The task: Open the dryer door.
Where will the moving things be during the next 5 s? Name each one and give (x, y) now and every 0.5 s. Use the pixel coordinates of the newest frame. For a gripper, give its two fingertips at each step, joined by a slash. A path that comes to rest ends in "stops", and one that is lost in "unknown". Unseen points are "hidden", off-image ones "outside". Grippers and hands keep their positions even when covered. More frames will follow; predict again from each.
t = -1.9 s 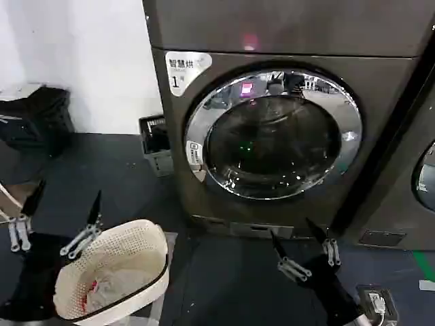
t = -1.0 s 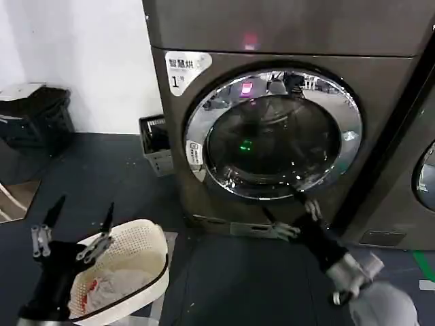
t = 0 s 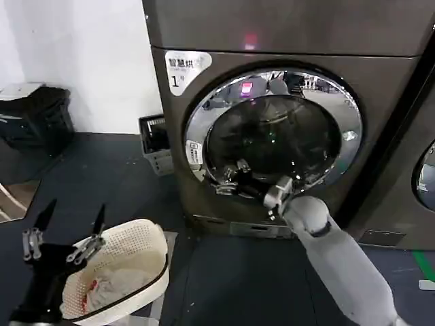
round dryer door with chrome rim: (273, 134) (273, 137) (273, 140) (273, 150) (276, 159) (281, 172) (281, 172) (282, 174) (296, 187) (331, 207) (367, 215)
robot's left gripper: (57, 206)/(103, 211) (53, 206)/(98, 210) (50, 202)/(95, 206) (57, 201)/(94, 206) (84, 192)/(111, 198) (103, 174)/(124, 181) (131, 178)/(146, 190) (179, 177)/(190, 192) (226, 180)/(236, 198) (252, 196)/(261, 218) (286, 205)/(296, 232)
robot's right gripper: (211, 181)/(228, 163) (195, 176)/(210, 158) (184, 175)/(198, 158) (182, 191)/(193, 171) (195, 218)/(201, 193) (213, 249)/(215, 218) (233, 272)/(231, 235) (285, 237)/(292, 208) (369, 199)/(393, 182) outside outside

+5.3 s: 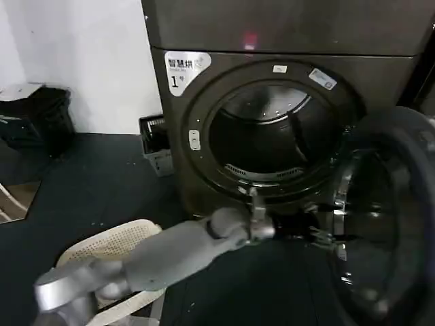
round dryer door with chrome rim: (389, 219) (414, 211) (416, 206) (419, 201) stops
robot's left gripper: (306, 210)/(317, 238) (350, 216)/(366, 244) (395, 207)/(417, 238) (381, 193)/(403, 220) (399, 179)/(426, 211) (341, 171)/(363, 200) (271, 165)/(289, 195) (211, 187)/(225, 217) (152, 215)/(161, 242) (100, 245)/(102, 273) (78, 260)/(75, 290)

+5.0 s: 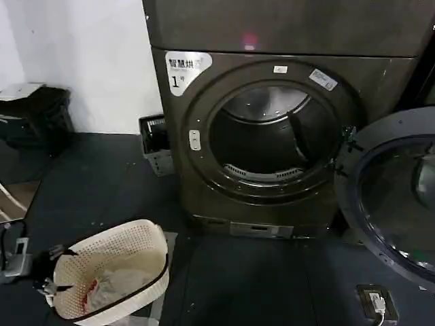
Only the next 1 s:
robot's left gripper: (78, 260)/(75, 290) (74, 263)/(69, 294) (72, 263)/(66, 293)

